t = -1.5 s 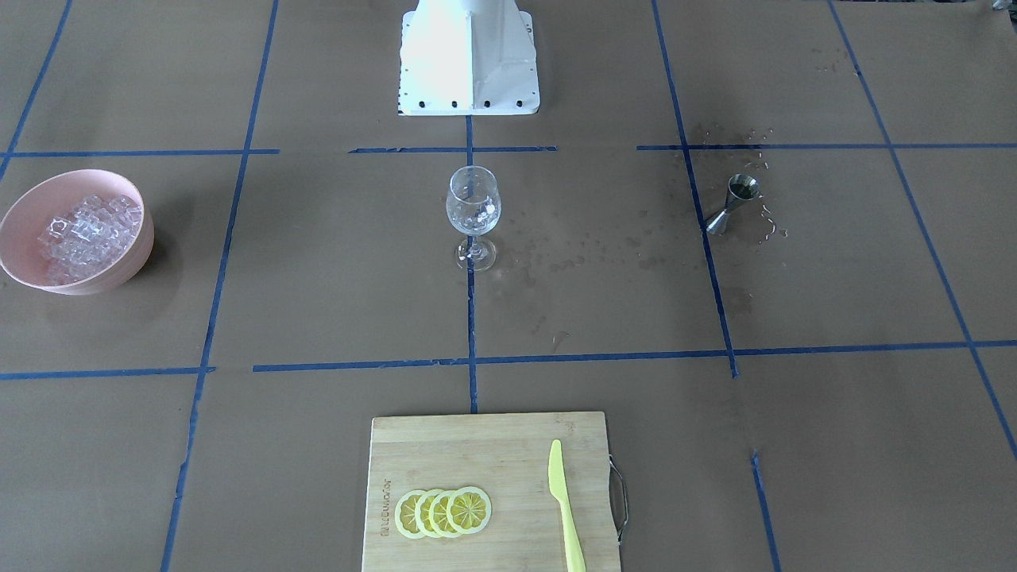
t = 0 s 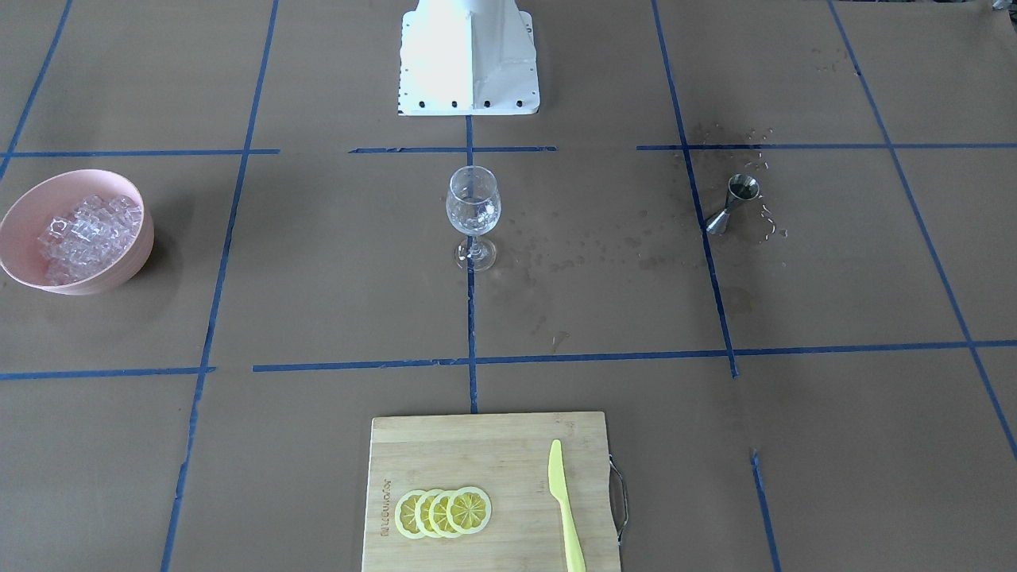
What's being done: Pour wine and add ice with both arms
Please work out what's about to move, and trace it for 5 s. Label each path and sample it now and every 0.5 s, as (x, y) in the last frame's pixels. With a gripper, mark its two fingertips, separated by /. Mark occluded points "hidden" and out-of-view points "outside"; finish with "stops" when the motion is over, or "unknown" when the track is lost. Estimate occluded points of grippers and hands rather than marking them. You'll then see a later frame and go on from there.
robot's left gripper: outside outside outside (999, 204)/(922, 172) (864, 220)/(796, 195) (790, 207)/(730, 191) (775, 202)/(719, 193) (771, 203)/(717, 195) (766, 210)/(715, 203) (751, 217)/(717, 213) (740, 217)/(718, 214)

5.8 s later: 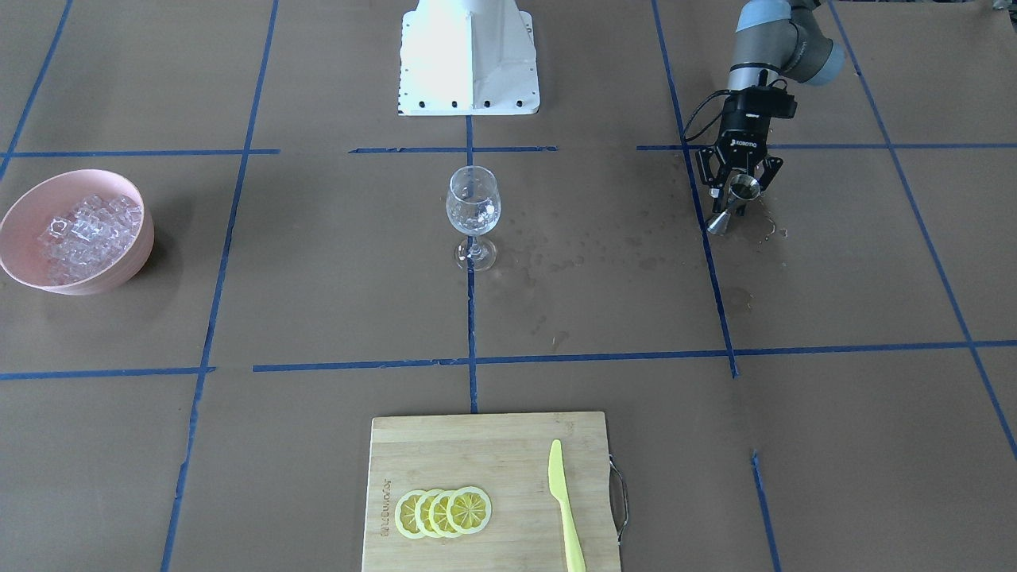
steel jigger: (733, 203) (733, 203) (728, 197) (721, 187) (706, 177) (648, 173) (590, 170) (557, 170) (535, 173) (518, 175) (519, 175)
robot's left gripper: (739, 215)/(717, 212) (740, 215)/(719, 212) (734, 213)/(722, 212) (731, 207)/(720, 204) (703, 187)/(690, 183) (657, 180)/(644, 177) (599, 186)/(585, 183) (541, 185)/(529, 183) (527, 191)/(516, 190) stops

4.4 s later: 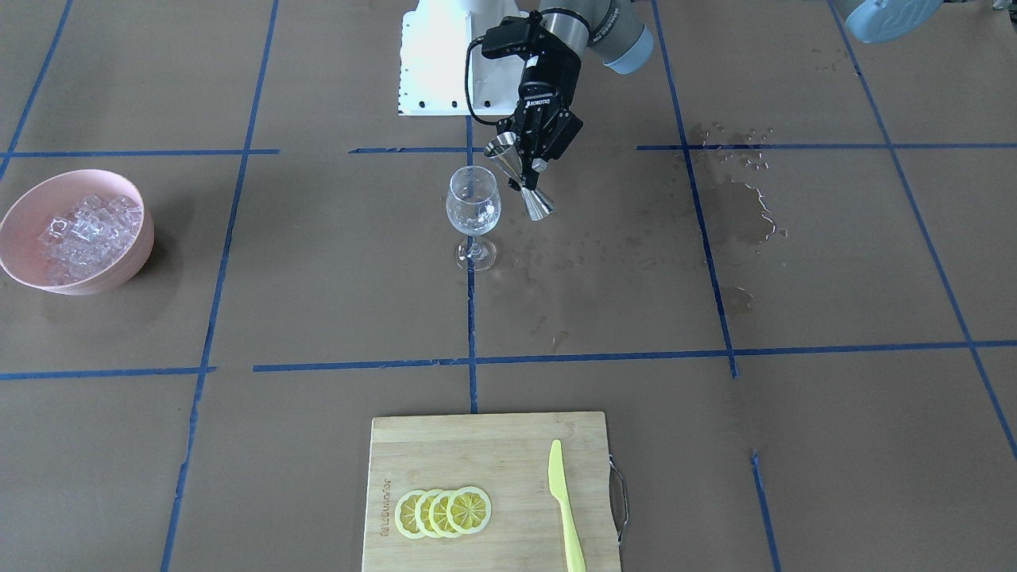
steel jigger: (518, 175) (519, 175) (519, 175) (521, 174) (523, 174) (523, 171) (521, 167) (523, 160) (543, 155) (589, 166) (635, 168)
robot's left gripper: (530, 189)/(520, 190) (529, 185)/(521, 188) (526, 187)/(520, 191) (528, 185)/(523, 191) (531, 184)/(528, 191) (533, 181)/(532, 188) (527, 174)/(528, 182) (528, 168)/(527, 177) (545, 164)/(541, 173) (591, 174)/(585, 182) (673, 185)/(665, 191)

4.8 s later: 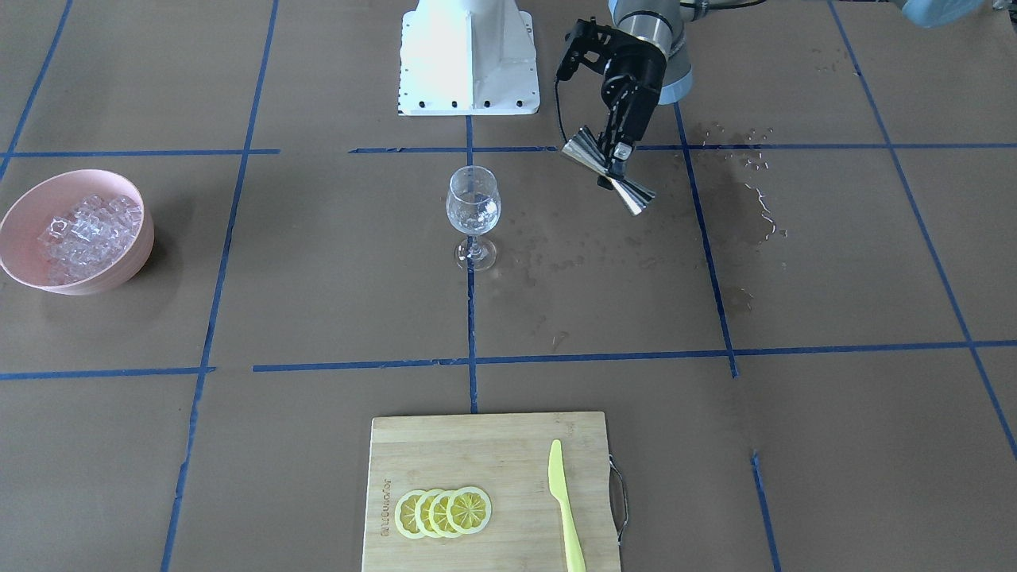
steel jigger: (609, 170) (672, 166) (736, 161) (762, 167) (753, 181) (745, 196) (740, 201) (736, 204) stops
robot's left gripper: (632, 183)/(625, 190) (724, 179)/(714, 184) (770, 170)/(757, 172) (762, 181)/(749, 177) (753, 198)/(741, 192) (741, 213)/(730, 207) (734, 220)/(723, 215) (729, 223)/(718, 217) (731, 224)/(717, 217) (755, 225)/(709, 203) (770, 219)/(718, 197)

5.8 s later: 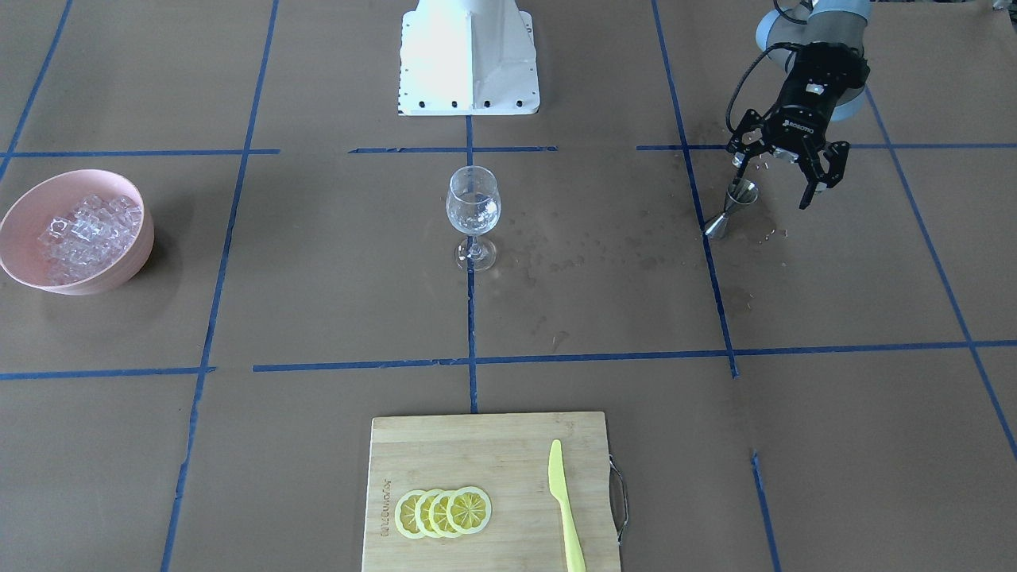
robot's left gripper: (799, 204)/(737, 182) (917, 257)/(839, 236) outside/(1006, 259) outside outside outside outside outside stops
robot's right gripper: outside outside outside outside outside outside outside outside (81, 207)/(19, 214) (112, 221)/(59, 225) (111, 226)/(64, 230)

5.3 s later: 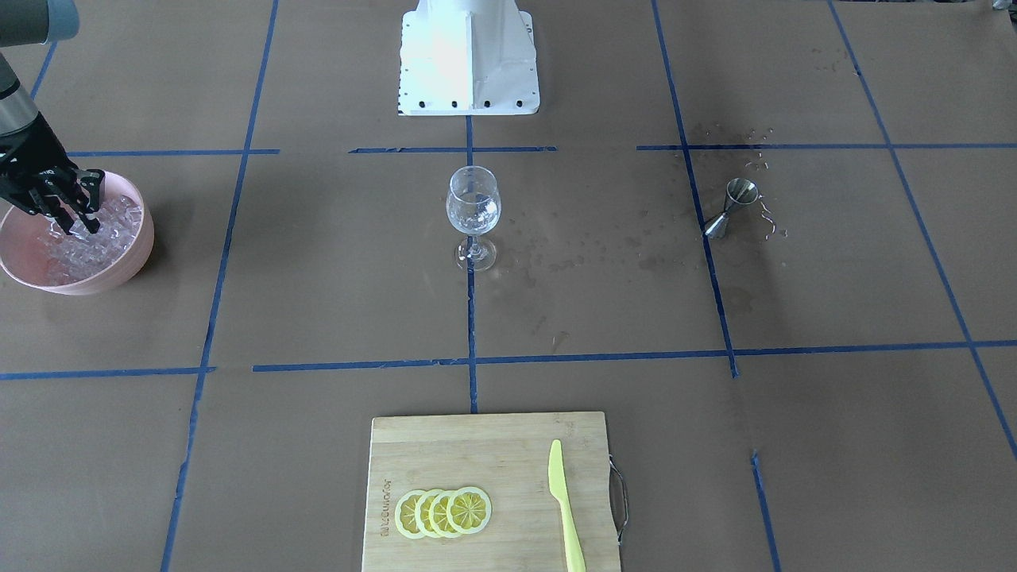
clear ice cube: (83, 230) (83, 230) (156, 222) (238, 212) (335, 203) (444, 193) (456, 185) (469, 177) (474, 181) (474, 193) (474, 206)
robot's right gripper: (104, 231)/(76, 233) (99, 231)/(84, 232) (112, 220)/(96, 222) (216, 227)/(199, 230) (358, 191)/(340, 193) (462, 190)/(445, 191) (491, 180)/(475, 180) (486, 170)/(470, 170) (493, 164)/(456, 163) (484, 145)/(416, 145) (344, 186)/(265, 194)

